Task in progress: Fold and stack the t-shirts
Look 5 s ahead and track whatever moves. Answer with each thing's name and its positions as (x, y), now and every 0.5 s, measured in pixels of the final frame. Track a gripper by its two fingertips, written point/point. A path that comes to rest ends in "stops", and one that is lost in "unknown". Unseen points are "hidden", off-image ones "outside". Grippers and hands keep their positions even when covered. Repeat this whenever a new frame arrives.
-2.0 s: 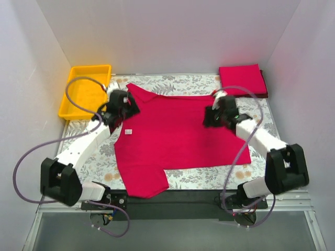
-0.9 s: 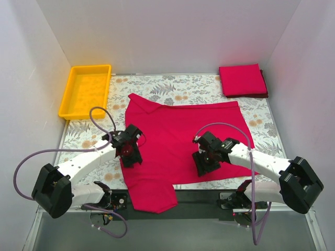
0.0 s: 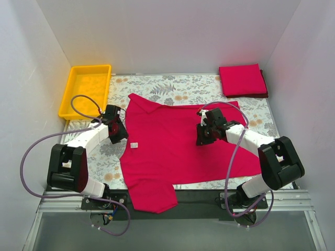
red t-shirt with white label: (183, 149) (183, 149) (181, 149) (181, 150) (181, 150) (181, 150) (181, 150) (181, 150) (181, 149) (171, 144) (172, 144)
robot's left gripper: (121, 141)/(126, 138) (123, 145)/(128, 143) (114, 153)/(118, 150) (114, 129)/(122, 123) (119, 127)/(121, 126) (115, 124)/(125, 121) (132, 130)/(136, 128) (149, 129)/(153, 127) (142, 126)/(147, 122) (127, 119)/(140, 113) (125, 138)/(138, 131)
robot's right gripper: (196, 144)/(198, 144) (198, 148)/(200, 147) (201, 148)/(203, 148) (204, 148)/(206, 148) stops

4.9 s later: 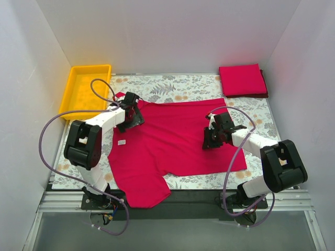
red t-shirt with white label: (171, 144) (178, 148) (182, 150) (182, 150) (182, 150) (182, 150) (181, 150) (181, 151) (181, 151) (182, 152) (182, 158)
robot's left gripper: (126, 131)/(139, 125) (129, 151)/(143, 145) (138, 153)/(152, 146) (112, 138)/(121, 130) (118, 136)/(123, 132) (120, 134)/(121, 133) (115, 126)/(116, 125) (109, 126)/(118, 121) (124, 136)/(132, 133) (123, 140)/(132, 136) (121, 126)/(130, 122)
robot's right gripper: (203, 147)/(205, 147) (206, 147)/(209, 147) (208, 148)/(213, 148) (153, 144)/(155, 142) (131, 154)/(134, 151) (130, 155)/(132, 152) (130, 155)/(130, 155) (129, 158)/(132, 154) (186, 128)/(191, 127) (203, 144)/(213, 144) (210, 151)/(219, 151)

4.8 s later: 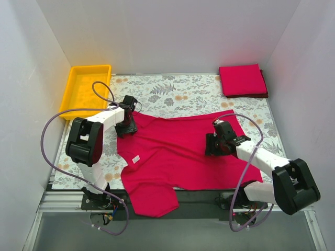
robot's left gripper: (123, 137)/(131, 134) (115, 112)/(123, 106) (121, 113)/(128, 109) (122, 111)/(128, 108) (123, 110)/(126, 109) stops
robot's right gripper: (205, 153)/(215, 153) (210, 132)/(219, 132) (209, 132)/(218, 132) (211, 134)/(219, 134) (214, 132)/(223, 133) (227, 119)/(235, 122) (233, 115)/(239, 119) (229, 112)/(235, 116) (231, 111)/(236, 114) (233, 114)/(238, 117) (234, 115)/(238, 119)

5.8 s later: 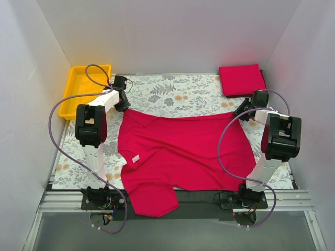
red t-shirt with white label: (181, 158) (180, 154) (179, 151) (178, 148) (178, 151) (178, 154) stops
robot's left gripper: (123, 111)/(124, 111) (119, 98)/(120, 97) (122, 95)/(123, 94) (119, 99)/(120, 98) (119, 112)/(120, 111) (119, 124)/(120, 122) (122, 143)/(123, 142) (122, 145)/(122, 144) (123, 152)/(124, 150) (120, 150)/(127, 140) (116, 132)/(123, 125)
robot's right gripper: (233, 113)/(235, 115) (235, 107)/(235, 107) (233, 102)/(233, 102) (238, 101)/(238, 101) (239, 107)/(239, 107) (242, 111)/(242, 111) (241, 122)/(241, 122) (240, 126)/(240, 126) (237, 131)/(241, 133) (206, 127)/(211, 128) (186, 132)/(189, 132)

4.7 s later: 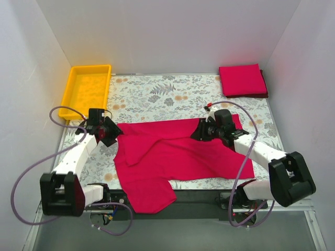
robot's left gripper: (116, 141)/(123, 133) (116, 127)/(124, 120) (117, 129)/(123, 124) (116, 129)/(121, 125) (114, 127)/(115, 126) (112, 123)/(117, 118) (119, 117)/(133, 111) (149, 144)/(154, 145) (146, 145)/(148, 146) (140, 138)/(142, 138) (135, 134)/(137, 134)
robot's right gripper: (191, 136)/(194, 136) (200, 120)/(203, 121) (226, 118)/(229, 120) (230, 117)/(232, 119) (234, 115)/(236, 117) (235, 113)/(238, 115) (212, 113)/(218, 114) (189, 145)/(195, 143) (189, 146)/(195, 144) (186, 148)/(192, 146) (163, 148)/(167, 143)

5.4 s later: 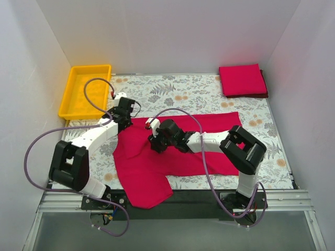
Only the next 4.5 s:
robot's left gripper: (122, 123)/(124, 122) (114, 119)/(117, 118) (115, 123)/(120, 121) (124, 141)/(135, 137) (132, 143)/(144, 141) (135, 145)/(136, 145) (134, 142)/(136, 141) (134, 140)/(135, 139) stops
robot's right gripper: (151, 148)/(154, 143) (142, 143)/(145, 139) (140, 142)/(144, 137) (142, 134)/(145, 130) (141, 136)/(144, 132) (142, 135)/(146, 131) (145, 138)/(149, 134) (144, 141)/(147, 135) (142, 140)/(145, 134) (145, 138)/(145, 137)

